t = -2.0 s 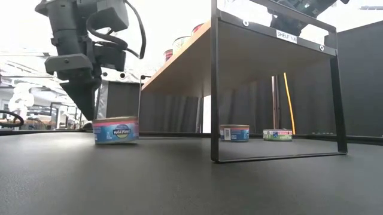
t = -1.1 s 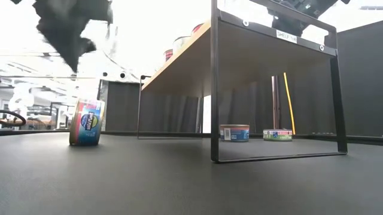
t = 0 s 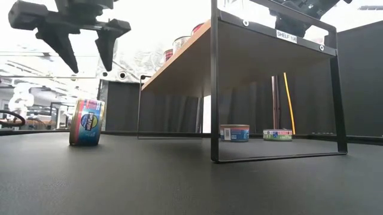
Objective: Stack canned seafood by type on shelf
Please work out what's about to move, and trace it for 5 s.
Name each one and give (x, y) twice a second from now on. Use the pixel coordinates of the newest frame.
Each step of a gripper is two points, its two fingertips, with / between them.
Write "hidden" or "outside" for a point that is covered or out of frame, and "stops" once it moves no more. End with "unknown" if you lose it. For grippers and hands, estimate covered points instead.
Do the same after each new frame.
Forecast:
blue and pink seafood can: (87, 122) (87, 122) (87, 122) (87, 121) (96, 106) (120, 39) hidden hidden hidden (185, 24) (183, 32)
left gripper: (77, 73)/(110, 71) (72, 91)/(115, 90) (69, 107)/(111, 107) (75, 110)/(106, 111) (88, 97)/(111, 95) (113, 25)/(126, 26) outside outside outside (182, 14)/(174, 29) (182, 24)/(174, 38)
right gripper: (270, 57)/(267, 60) (270, 57)/(267, 60) (270, 57)/(267, 60) (270, 57)/(267, 60) (270, 57)/(267, 60) (270, 57)/(267, 60) (268, 56)/(265, 59) (269, 57)/(266, 60) (274, 58)/(272, 61) (278, 59)/(276, 62) (280, 60)/(277, 63)

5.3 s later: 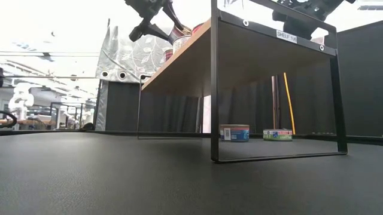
left gripper: (183, 29)/(174, 43) (184, 27)/(175, 41) (181, 29)/(174, 44) (177, 32)/(166, 49) (161, 12)/(153, 25) (146, 3)/(140, 17) (126, 5)/(125, 24) (109, 10)/(114, 28) (116, 31)/(118, 42) (117, 35)/(118, 42) (117, 35)/(118, 42)
right gripper: (281, 60)/(278, 63) (281, 60)/(278, 63) (281, 60)/(278, 63) (281, 60)/(278, 63) (285, 66)/(282, 68) (286, 69)/(284, 72) (282, 69)/(279, 71) (277, 84)/(276, 86) (279, 119)/(282, 119) (287, 127)/(289, 126) (289, 130)/(290, 130)

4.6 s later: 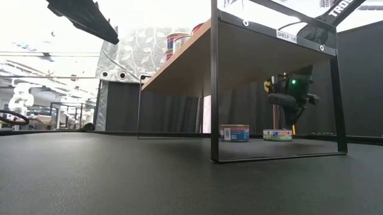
green and white seafood can: (278, 135) (278, 135) (287, 128) (292, 127) (298, 127) (300, 127) (300, 127) (301, 127) (301, 126) (300, 111) hidden
right gripper: (289, 128)/(291, 128) (288, 131)/(290, 130) (302, 140)/(303, 139) (305, 136)/(306, 134) (282, 93)/(284, 92) (298, 108)/(282, 105) (306, 120)/(286, 117) (306, 124)/(289, 121) (302, 124)/(291, 121) (299, 109)/(293, 107) (284, 70)/(280, 70)

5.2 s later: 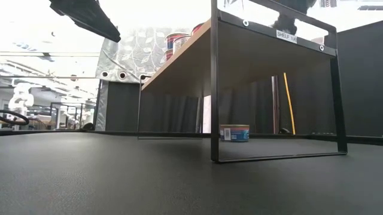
green and white seafood can: hidden (236, 0) hidden (186, 22) (187, 25) (189, 28) stops
left gripper: (119, 33)/(120, 41) (130, 23)/(128, 28) (139, 7)/(137, 10) (134, 2)/(132, 6) (132, 1)/(130, 5) (131, 1)/(129, 5) (131, 1)/(129, 5) (131, 1)/(129, 5) (131, 0)/(129, 5) (132, 0)/(130, 4) outside
right gripper: (275, 51)/(271, 52) (229, 0)/(232, 0) (202, 0)/(203, 0) (187, 13)/(190, 27) (190, 17)/(192, 31) (191, 19)/(194, 33) (192, 18)/(195, 35) (195, 15)/(197, 36) (199, 11)/(202, 39) (204, 10)/(208, 37) (242, 3)/(246, 27)

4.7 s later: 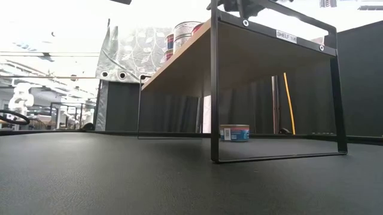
right gripper: (206, 8)/(211, 35) (266, 0)/(269, 23) (272, 2)/(275, 26) (278, 4)/(280, 30) (283, 3)/(283, 29) (286, 2)/(285, 28) (286, 2)/(285, 28) (286, 2)/(285, 28) outside outside outside

